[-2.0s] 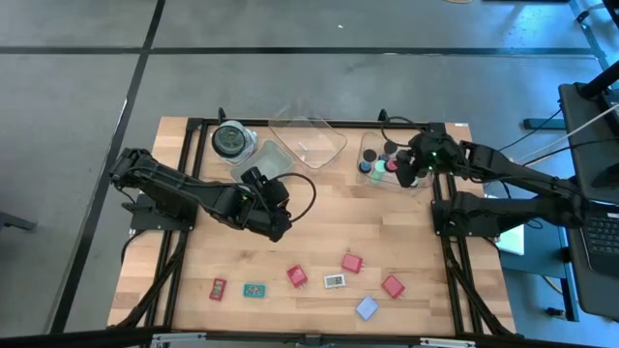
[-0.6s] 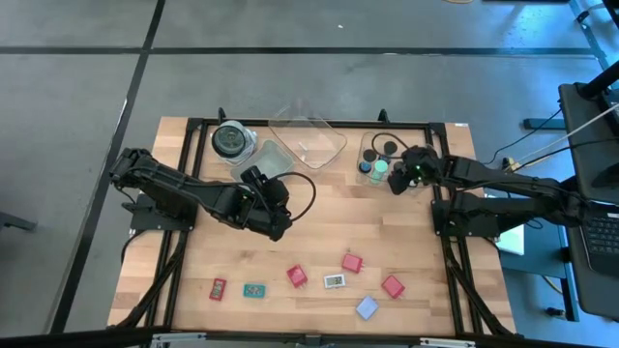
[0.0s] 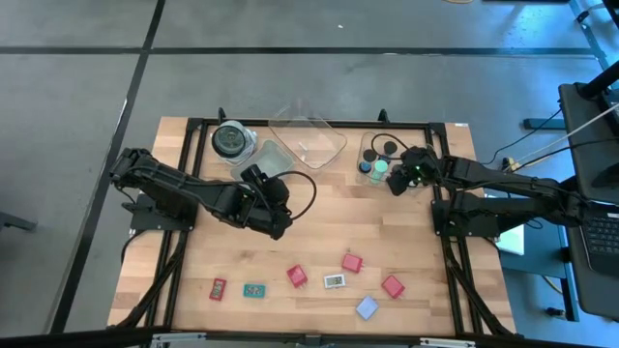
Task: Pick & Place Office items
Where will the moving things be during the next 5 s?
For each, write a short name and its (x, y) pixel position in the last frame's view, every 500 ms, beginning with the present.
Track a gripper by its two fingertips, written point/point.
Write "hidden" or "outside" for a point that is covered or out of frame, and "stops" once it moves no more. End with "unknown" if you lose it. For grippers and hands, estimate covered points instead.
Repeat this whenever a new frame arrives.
pink wall charger: (393, 286) (393, 286) (393, 286) (393, 286) (393, 286) (393, 286) (393, 286) (393, 286) (393, 286) (384, 266) (359, 217)
robot's left gripper: (279, 180)/(289, 196) (279, 180)/(289, 196) (279, 181)/(289, 196) (279, 182)/(289, 197) (279, 183)/(289, 197) (279, 187)/(289, 201) (278, 193)/(289, 207) (279, 193)/(288, 208) (278, 193)/(288, 208) (279, 193)/(288, 208) (278, 187)/(289, 201)
robot's right gripper: (391, 173)/(401, 166) (388, 170)/(402, 159) (391, 176)/(402, 163) (390, 216)/(396, 203) (390, 260)/(392, 244) (399, 291)/(405, 275) (390, 291)/(401, 276) (386, 294)/(395, 275) (391, 287)/(396, 275) (384, 278)/(388, 266) (353, 211)/(358, 198)

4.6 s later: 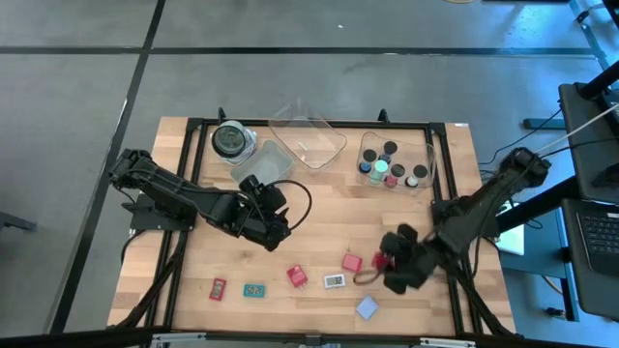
pink wall charger: (382, 261) (353, 206) (325, 151) (318, 147) (319, 155) (320, 156) (322, 155) (320, 156) (318, 158) (315, 162) (314, 163)
clear square plastic container: (308, 136) (308, 136) (308, 136) (308, 136) (310, 140) (313, 146) (315, 152) stops
robot's left gripper: (279, 193)/(288, 208) (278, 185)/(289, 199) (277, 181)/(289, 195) stops
robot's right gripper: (379, 268)/(382, 255) (346, 195)/(350, 183) (316, 148)/(322, 137) (315, 148)/(322, 140) (315, 158)/(321, 149) (316, 165)/(322, 156) (318, 157)/(325, 148) (314, 151)/(322, 142) (314, 161)/(321, 153) (313, 163)/(322, 152) (336, 167)/(344, 153)

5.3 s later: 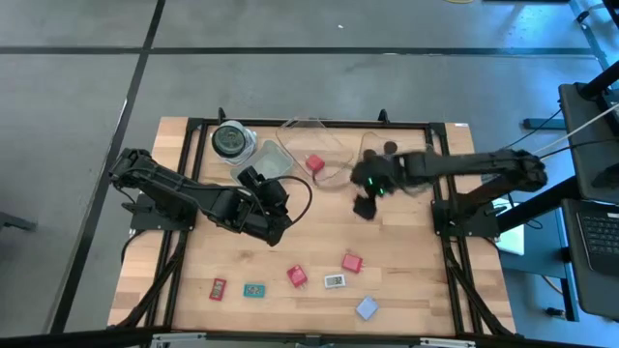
pink wall charger: (352, 263) (352, 263) (352, 263) (352, 263) (353, 263) (353, 254) (344, 212) (335, 170) (322, 148) (309, 144) (311, 152)
robot's right gripper: (353, 200)/(359, 185) (356, 253)/(357, 234) (350, 268)/(350, 244) (347, 269)/(352, 246) (349, 270)/(353, 250) (351, 262)/(354, 249) (334, 197)/(339, 185) (326, 159)/(333, 151) (319, 151)/(325, 144) (303, 147)/(310, 140) (308, 157)/(315, 149)

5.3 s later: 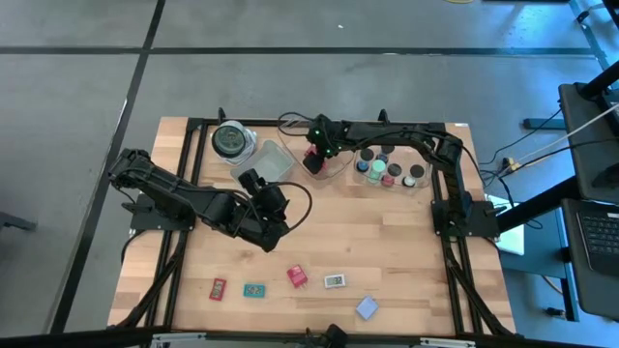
robot's left gripper: (279, 184)/(289, 199) (279, 184)/(289, 200) (280, 195)/(288, 211) (300, 245)/(296, 263) (302, 260)/(294, 276) (306, 276)/(296, 290) (308, 281)/(296, 294) (303, 276)/(292, 289) (298, 273)/(286, 285) (305, 267)/(297, 279) (325, 208)/(326, 223)
robot's right gripper: (309, 159)/(316, 150) (306, 160)/(314, 150) (323, 164)/(330, 152) (354, 177)/(362, 161) (368, 194)/(376, 177) (376, 194)/(386, 178) (379, 192)/(390, 176) (379, 192)/(390, 177) (379, 192)/(390, 177) (382, 193)/(392, 176) (392, 184)/(402, 168)

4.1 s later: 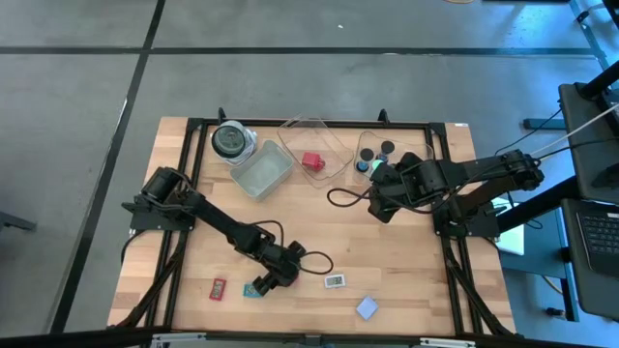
robot's left gripper: (297, 273)/(286, 284) (310, 261)/(303, 274) (325, 194)/(327, 209) (307, 136)/(316, 145) (302, 134)/(311, 140) (312, 130)/(320, 139) (309, 132)/(317, 140) (311, 134)/(318, 144) (312, 136)/(319, 147) (312, 136)/(320, 147) (328, 147)/(333, 161)
robot's right gripper: (379, 192)/(390, 177) (385, 192)/(394, 176) (395, 182)/(405, 166) (399, 174)/(410, 158) stops

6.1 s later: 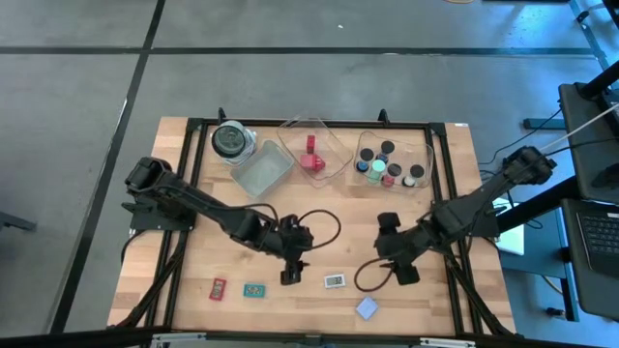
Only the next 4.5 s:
lavender wall charger: (367, 308) (367, 308) (367, 308) (367, 308) (366, 309) (366, 309) (357, 279) (344, 188) (335, 151) (329, 147)
robot's left gripper: (308, 247)/(309, 265) (278, 243)/(284, 259) (276, 240)/(283, 255) (277, 238)/(284, 254) (278, 236)/(285, 252) (278, 237)/(285, 253) (280, 230)/(287, 246) (277, 217)/(285, 233) (273, 214)/(281, 230) (271, 212)/(279, 227)
robot's right gripper: (381, 265)/(375, 247) (374, 273)/(367, 255) (376, 305)/(365, 288) (371, 318)/(359, 303) (371, 317)/(359, 302) (370, 315)/(360, 303) (359, 288)/(352, 273) (343, 194)/(344, 179) (329, 146)/(337, 136) (322, 151)/(329, 144)

